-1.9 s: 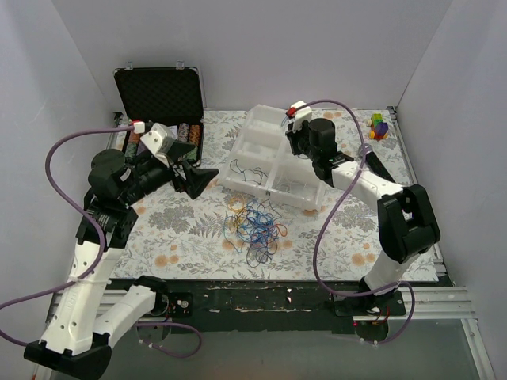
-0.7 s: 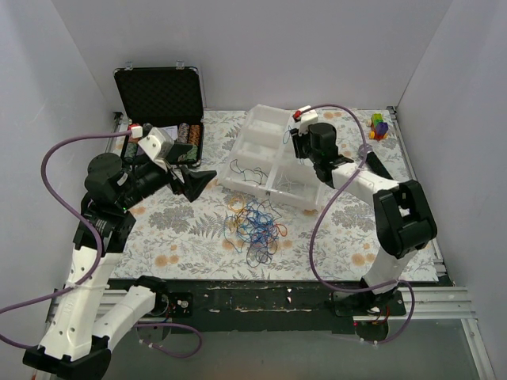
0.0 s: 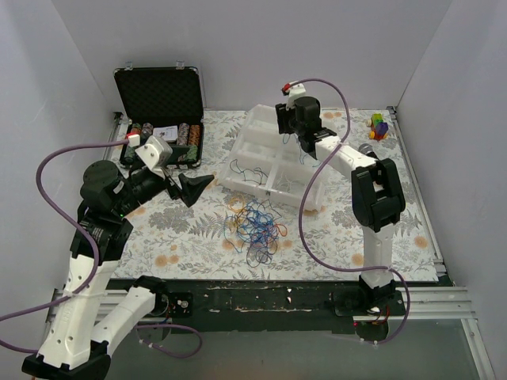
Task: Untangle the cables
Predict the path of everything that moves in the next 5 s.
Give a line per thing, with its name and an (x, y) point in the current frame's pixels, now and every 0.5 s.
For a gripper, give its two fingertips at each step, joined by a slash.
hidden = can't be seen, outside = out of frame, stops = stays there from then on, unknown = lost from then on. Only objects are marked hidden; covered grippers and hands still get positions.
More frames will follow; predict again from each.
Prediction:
blue cable: (298, 150) (301, 154) (302, 156) (303, 158) (303, 159) (303, 159) (303, 159) hidden hidden (303, 159) (303, 159)
blue cable: (250, 227) (250, 227) (250, 227) (250, 227) (250, 227) (250, 227) (250, 226) (250, 195) (244, 146) (253, 117) (280, 118)
yellow cable: (238, 211) (238, 211) (238, 211) (238, 211) (238, 211) (238, 213) (239, 213) (251, 210) (250, 215) (246, 217) (246, 217)
robot's left gripper: (188, 147)/(214, 174) (189, 148)/(214, 175) (189, 148)/(214, 174) (189, 150)/(214, 177) (195, 164)/(218, 188) (195, 162)/(218, 185) (187, 158)/(214, 178) (194, 167)/(218, 188) (206, 171)/(225, 197) (207, 171)/(225, 198) (204, 176)/(222, 204)
robot's right gripper: (279, 121)/(292, 117) (289, 131)/(289, 131) (298, 146)/(298, 146) (288, 145)/(308, 142) (254, 201)/(265, 185) (252, 240)/(257, 222) (253, 221)/(253, 221) (258, 161)/(258, 161) (257, 116)/(257, 116) (263, 81)/(263, 81) (291, 87)/(291, 87)

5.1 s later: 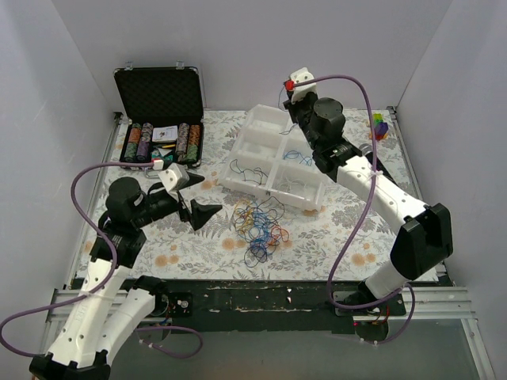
blue cable: (288, 120) (294, 137) (298, 141) (302, 142) (304, 144) (300, 152) (301, 155) stops
black cable: (267, 211) (267, 211) (267, 211) (267, 211) (267, 211) (267, 211) (267, 211) (267, 211) (267, 211) (266, 211) (263, 201)
robot's left gripper: (204, 178)/(222, 205) (211, 191)/(227, 213) (220, 201)/(233, 223) (225, 207)/(239, 227) (229, 206)/(244, 225) (227, 196)/(244, 215) stops
robot's right gripper: (292, 91)/(292, 91) (302, 101)/(302, 101) (313, 87)/(313, 87) (313, 100)/(313, 100) (313, 119)/(313, 119) (305, 146)/(305, 146) (307, 144)/(309, 143) (279, 155)/(298, 146) (271, 218)/(283, 209) (269, 218)/(271, 217) (264, 193)/(264, 193)

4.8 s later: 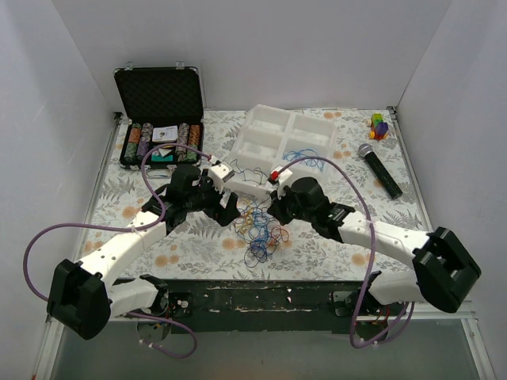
black cable: (265, 211) (261, 181) (258, 151) (254, 131) (251, 125) (261, 113) (259, 115) (259, 132) (260, 138) (276, 125) (265, 126)
robot's left gripper: (222, 197)/(240, 214) (227, 199)/(243, 216) (228, 197)/(243, 219) (226, 174)/(242, 202) (222, 179)/(239, 207) (220, 186)/(236, 214) stops
robot's right gripper: (267, 210)/(267, 210) (268, 165)/(268, 165) (277, 104)/(277, 104) (275, 83)/(275, 83) (255, 77)/(255, 77) (257, 74)/(257, 74) (263, 85)/(263, 85) (269, 120)/(269, 120) (271, 125)/(271, 125) (279, 86)/(279, 86) (269, 94)/(269, 94)

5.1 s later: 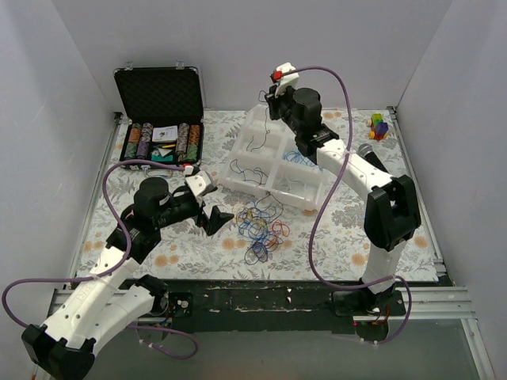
black cable: (260, 127) (259, 138) (258, 144) stops
yellow cable: (251, 221) (251, 221) (251, 221) (251, 221) (251, 221) (251, 221) (251, 219) (252, 209) (262, 174) (263, 162) (262, 161)
dark purple cable: (262, 213) (262, 213) (262, 213) (262, 213) (262, 213) (262, 213) (262, 213) (260, 209) (257, 191) (257, 178) (256, 177)
robot's left gripper: (217, 188)/(234, 215) (218, 189)/(234, 215) (218, 187)/(235, 213) (219, 186)/(237, 211) (218, 193)/(236, 218) (215, 196)/(232, 221) (214, 197)/(232, 222) (214, 196)/(232, 221) (216, 196)/(233, 220) (232, 181)/(248, 205) (255, 180)/(265, 200)
robot's right gripper: (267, 95)/(267, 95) (261, 120)/(261, 120) (258, 142)/(267, 138) (261, 145)/(274, 139) (263, 211)/(272, 203) (253, 214)/(261, 208) (253, 211)/(254, 210) (250, 186)/(250, 186) (262, 143)/(262, 143) (261, 135)/(261, 135) (260, 136)/(260, 136)

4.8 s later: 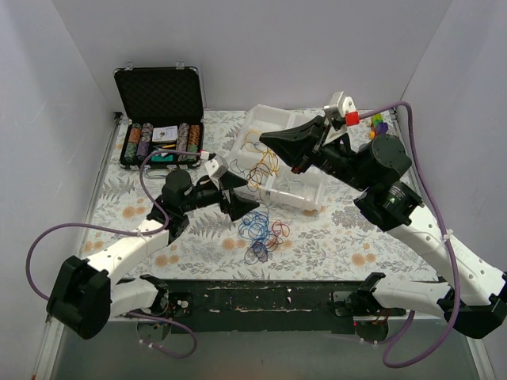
yellow cable: (262, 161) (268, 153) (307, 110) (323, 63) (268, 98) (273, 121) (298, 120) (302, 122) (316, 124) (317, 123) (306, 130)
dark purple cable: (256, 176) (255, 180) (254, 185) (241, 201) (240, 192) (234, 197) stops
robot's left gripper: (248, 182)/(259, 203) (265, 187)/(266, 188) (245, 209)/(246, 211) (238, 216)/(239, 218) (241, 200)/(241, 202) (235, 198)/(235, 200) stops
robot's right gripper: (260, 135)/(260, 135) (256, 133)/(256, 133) (321, 76)/(321, 76) (343, 34)/(343, 34) (279, 69)/(279, 69) (284, 91)/(284, 91) (307, 97)/(307, 97) (319, 104)/(319, 104) (325, 105)/(325, 105) (326, 102)/(326, 102) (306, 107)/(321, 108)

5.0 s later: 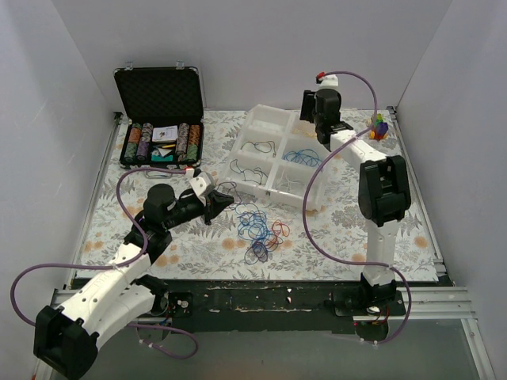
dark purple cable: (233, 197) (232, 181) (225, 163) (224, 152) (224, 150) (224, 150) (224, 151) (222, 152) (239, 148) (254, 161) (258, 138)
robot's left gripper: (233, 198)/(234, 200) (234, 181)/(235, 182) (233, 141)/(234, 143) (230, 128)/(231, 130) (230, 127)/(231, 129) (229, 127)/(231, 129) (229, 127)/(231, 129) (218, 125)/(220, 127) (221, 152)/(231, 160) (216, 148)/(234, 163) (213, 151)/(231, 166)
robot's right gripper: (305, 108)/(321, 109) (282, 146)/(298, 140) (245, 185)/(257, 169) (216, 199)/(227, 181) (219, 198)/(228, 184) (212, 200)/(221, 183) (211, 198)/(218, 187) (217, 180)/(217, 180) (238, 137)/(238, 137) (247, 129)/(247, 129) (245, 87)/(245, 87)

